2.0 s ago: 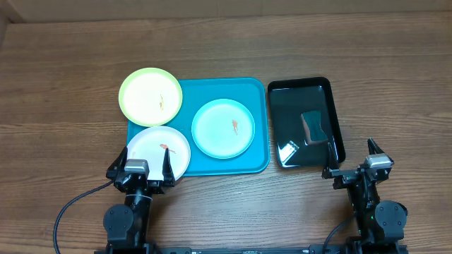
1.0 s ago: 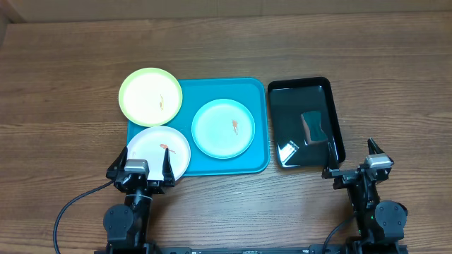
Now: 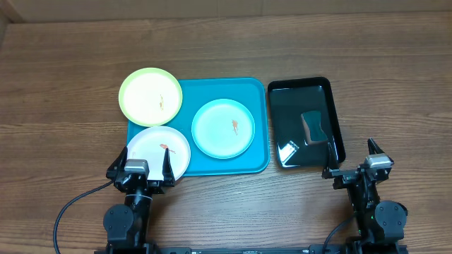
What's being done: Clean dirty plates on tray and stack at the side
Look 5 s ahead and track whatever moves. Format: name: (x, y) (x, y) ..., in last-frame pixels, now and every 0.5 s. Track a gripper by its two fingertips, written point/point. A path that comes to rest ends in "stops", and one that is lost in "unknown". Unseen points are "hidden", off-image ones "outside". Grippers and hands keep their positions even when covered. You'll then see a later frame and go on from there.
robot's left gripper: (128, 148)/(166, 149) (128, 148)/(166, 149) (128, 148)/(166, 149) (128, 150)/(166, 151) (144, 131)/(174, 128) (181, 138)/(185, 138) (184, 125)/(195, 124) (191, 131)/(197, 130) stops

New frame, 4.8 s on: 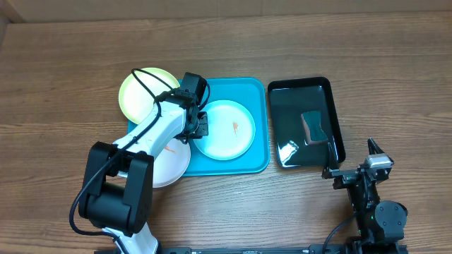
robot's right gripper: (328, 145)/(367, 140) (328, 145)/(367, 140) (328, 145)/(367, 140) (328, 145)/(367, 140) (328, 145)/(367, 140) (328, 145)/(367, 140) (328, 145)/(367, 140) (325, 145)/(363, 137) (331, 116)/(371, 112) (312, 116)/(340, 117) (310, 123)/(334, 123)

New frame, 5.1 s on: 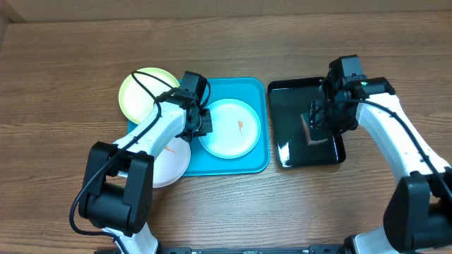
green sponge: (314, 127) (314, 127) (314, 127) (315, 129) (315, 130) (315, 132) (315, 133) (314, 128) (313, 119) (312, 114) (309, 113)
robot's right gripper: (311, 123)/(334, 123) (310, 123)/(330, 123) (309, 128)/(325, 127) (311, 133)/(318, 132) (307, 130)/(320, 130) (307, 134)/(319, 133) (312, 136)/(313, 136) (312, 129)/(312, 129) (309, 129)/(309, 129) (309, 116)/(309, 116) (305, 120)/(306, 120)

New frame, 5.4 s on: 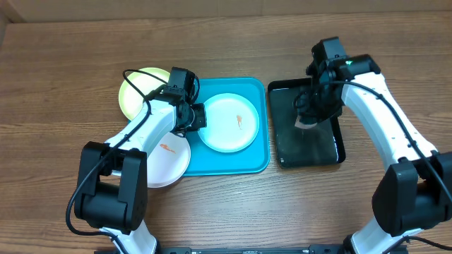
green sponge: (307, 112) (267, 107) (244, 110) (244, 116) (246, 117) (246, 120) (233, 121) (222, 126) (256, 114) (291, 111) (312, 121)
robot's right gripper: (305, 114)/(305, 114) (265, 106)/(265, 106) (242, 108)/(242, 108) (244, 118)/(244, 118) (248, 120)/(248, 120) (246, 121)/(247, 121) (227, 125)/(227, 125) (219, 130)/(220, 130) (240, 119)/(240, 119) (298, 111)/(298, 111) (311, 124)/(311, 124)

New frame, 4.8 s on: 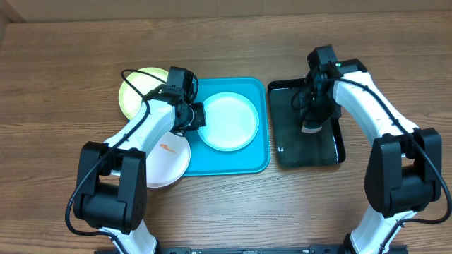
light blue plate: (228, 121) (228, 121) (228, 122) (233, 117) (244, 104) (256, 92) (277, 83) (301, 77) (307, 69) (293, 76) (242, 67)
robot's left gripper: (196, 122)/(196, 122) (196, 122)/(196, 122) (193, 127)/(199, 126) (197, 129)/(197, 129) (195, 117)/(195, 117) (197, 90)/(197, 90) (246, 79)/(246, 79) (271, 68)/(271, 68) (282, 60)/(282, 60) (273, 79)/(273, 79) (204, 71)/(204, 71)
robot's right gripper: (310, 120)/(310, 120) (302, 124)/(319, 124) (333, 93)/(360, 102) (357, 92)/(388, 109) stops

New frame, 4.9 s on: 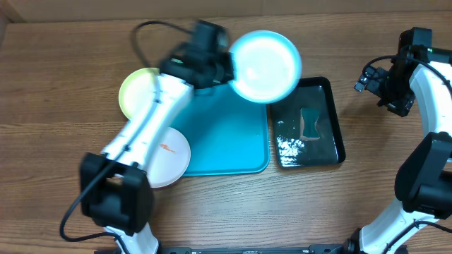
light blue plate: (265, 66) (148, 71) (100, 95) (69, 124) (86, 128) (90, 126) stops
robot's left gripper: (224, 70)/(224, 70) (119, 93)/(119, 92) (58, 135)/(58, 134) (46, 148)/(46, 148) (60, 159)/(76, 137) (98, 115)/(113, 99) (159, 118)/(159, 118) (183, 123)/(183, 123) stops
robot's right gripper: (357, 92)/(388, 108) (357, 92)/(388, 108) (357, 92)/(388, 108) (357, 92)/(388, 108) (357, 92)/(388, 108) (357, 92)/(388, 108) (340, 89)/(366, 109) (326, 119)/(326, 119) (293, 123)/(293, 123) (285, 124)/(285, 124) (286, 125)/(286, 125)

